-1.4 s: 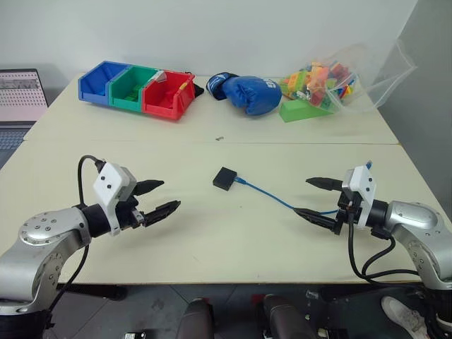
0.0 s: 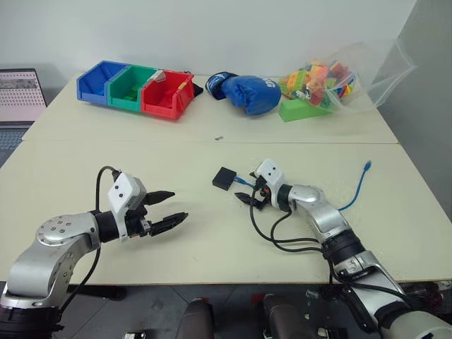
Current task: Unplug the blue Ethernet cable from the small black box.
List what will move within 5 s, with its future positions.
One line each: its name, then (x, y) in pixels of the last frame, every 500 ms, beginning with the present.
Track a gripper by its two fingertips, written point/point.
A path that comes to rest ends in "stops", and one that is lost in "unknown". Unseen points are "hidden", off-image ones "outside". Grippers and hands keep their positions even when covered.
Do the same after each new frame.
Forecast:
small black box: (225, 179) (221, 183) (217, 189) (213, 195) (213, 196) (213, 201) (215, 215) (218, 216) (220, 215) (220, 220) (220, 221)
blue Ethernet cable: (309, 203) (308, 201) (306, 199) (304, 196) (303, 196) (304, 198) (305, 203) stops
left gripper: (175, 194)/(189, 214) (186, 193)/(197, 211) (200, 194)/(208, 209) (214, 196)/(218, 207) (217, 197)/(220, 204) (218, 203)/(220, 208) (220, 218)/(222, 224) (223, 220)/(225, 226) (225, 219)/(226, 225) (225, 223)/(227, 229) (225, 225)/(226, 230)
right gripper: (249, 174)/(234, 194) (242, 177)/(233, 191) (235, 180)/(232, 190) (229, 183)/(231, 189) (228, 182)/(230, 189) (229, 193)/(232, 208) (232, 213)/(234, 196) (232, 219)/(234, 198) (232, 217)/(234, 207) (234, 218)/(236, 212) (239, 227)/(239, 211)

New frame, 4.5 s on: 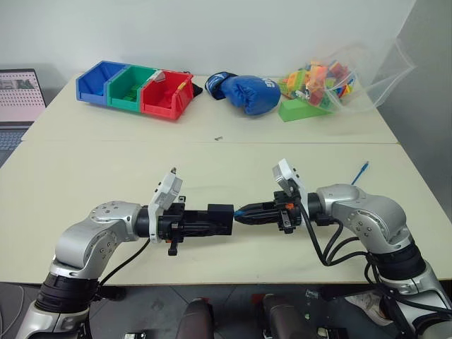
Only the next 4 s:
small black box: (220, 220) (220, 221) (219, 221) (218, 222) (221, 224) (221, 225) (209, 219) (198, 197) (152, 155)
blue Ethernet cable: (308, 204) (307, 206) (307, 205) (306, 206) (307, 206) (309, 208) (316, 211) (330, 198) (333, 195)
left gripper: (225, 223)/(227, 229) (225, 225)/(226, 230) (224, 225)/(225, 230) (223, 226)/(225, 232) (226, 228)/(227, 233) (226, 228)/(227, 234) (214, 222)/(216, 227) (203, 199)/(206, 205) (155, 155)/(160, 161)
right gripper: (234, 218)/(236, 212) (239, 227)/(239, 211) (235, 222)/(237, 208) (234, 222)/(235, 210) (236, 221)/(238, 214) (241, 220)/(243, 214) (252, 206)/(252, 201) (278, 159)/(280, 154) (254, 164)/(263, 147)

